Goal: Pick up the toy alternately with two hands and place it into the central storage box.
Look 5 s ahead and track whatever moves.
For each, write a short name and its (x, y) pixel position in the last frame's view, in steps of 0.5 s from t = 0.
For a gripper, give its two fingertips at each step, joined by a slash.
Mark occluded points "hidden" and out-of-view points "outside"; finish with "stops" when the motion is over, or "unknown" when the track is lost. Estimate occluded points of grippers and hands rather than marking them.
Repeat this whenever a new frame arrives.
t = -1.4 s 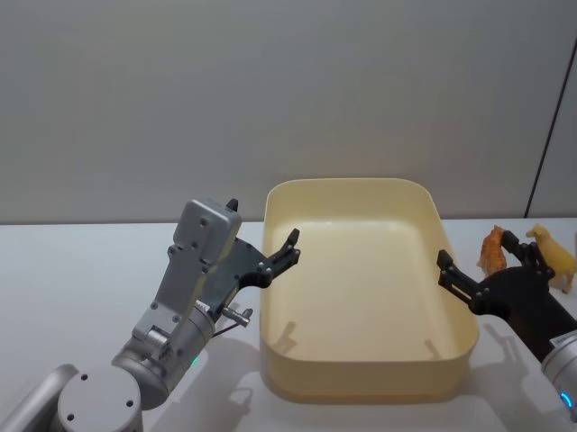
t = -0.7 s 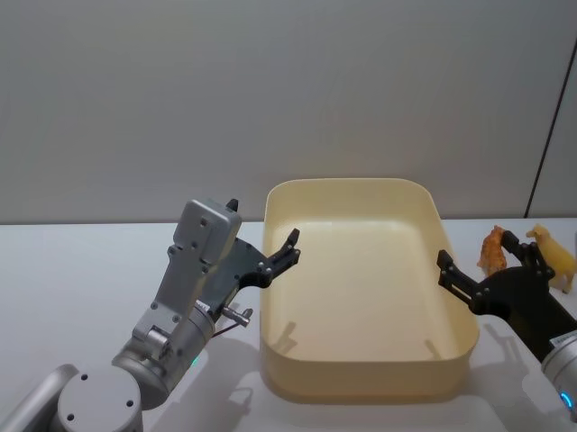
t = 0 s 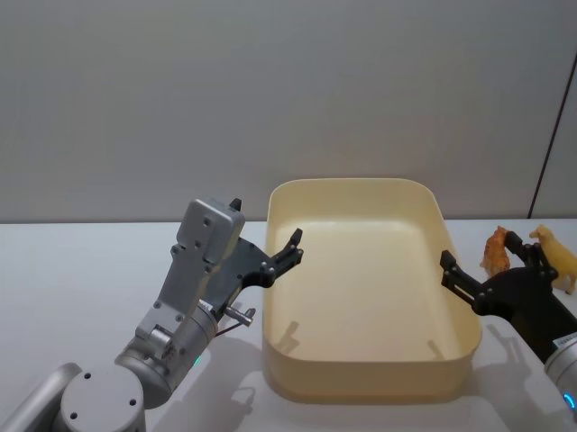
robot's left gripper: (232, 213)/(289, 242) (235, 216)/(291, 242) (223, 230)/(277, 248) (183, 235)/(237, 245) (174, 241)/(226, 249) (197, 250)/(247, 259) (178, 275)/(230, 284) (180, 277)/(231, 283) (184, 272)/(234, 276) (195, 271)/(224, 274) (201, 272)/(216, 273)

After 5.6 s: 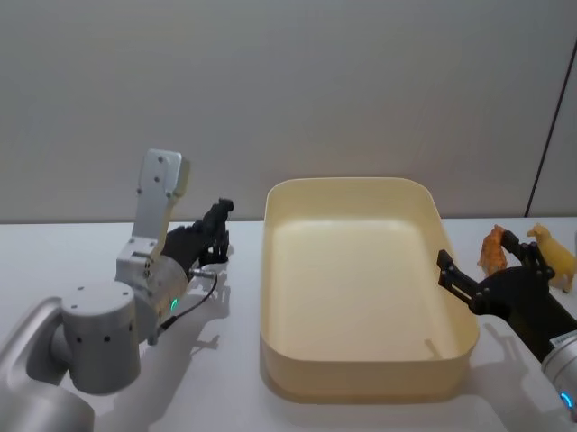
black toy panther: (215, 225) (248, 209) (298, 239) (318, 290) stops
orange toy tiger: (493, 257) (493, 257) (493, 257) (493, 257) (493, 257) (493, 257) (493, 257) (493, 257) (492, 256) (477, 254) (486, 253)
robot's left gripper: (201, 234)/(217, 236) (230, 217)/(246, 222) (281, 200)/(296, 209) (312, 180)/(345, 208) (319, 173)/(360, 212) (322, 172)/(364, 211) stops
robot's right gripper: (441, 255)/(501, 236) (441, 255)/(501, 236) (441, 255)/(501, 236) (441, 255)/(501, 236) (451, 251)/(511, 232) (514, 257)/outside (508, 269)/(570, 254) (487, 262)/(545, 250) (453, 265)/(505, 253) (450, 263)/(481, 255) (479, 265)/(494, 262)

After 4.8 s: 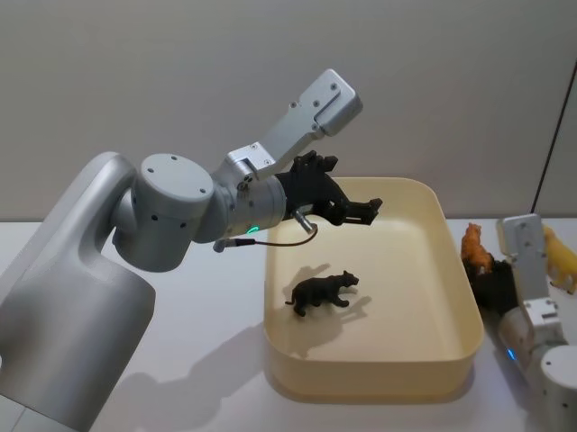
orange toy tiger: (475, 254) (498, 252) (497, 223) (470, 197) (451, 227) (436, 271) (427, 297) stops
robot's right gripper: (462, 262)/(480, 258) (492, 265)/(507, 262) (489, 239)/(505, 234) (462, 206)/(478, 202) (420, 215)/(442, 208) (405, 216)/(450, 204) (458, 191)/(514, 180) (525, 205)/outside (548, 229)/outside (536, 245)/outside (534, 251)/outside

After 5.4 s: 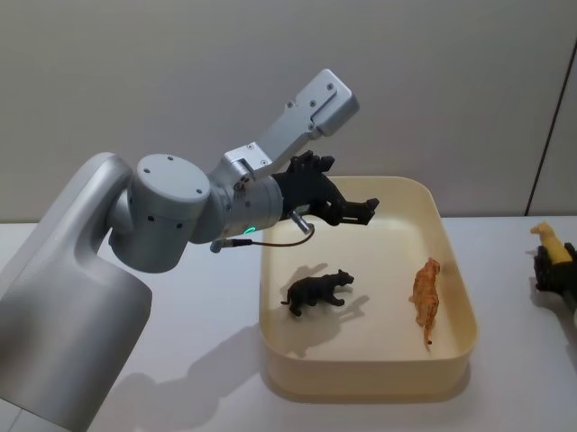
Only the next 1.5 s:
yellow toy animal: (553, 252) (542, 234) (513, 182) (462, 170)
robot's right gripper: (542, 251)/(564, 248) (530, 234)/(551, 231) (501, 183)/(522, 179) (449, 172)/(467, 167)

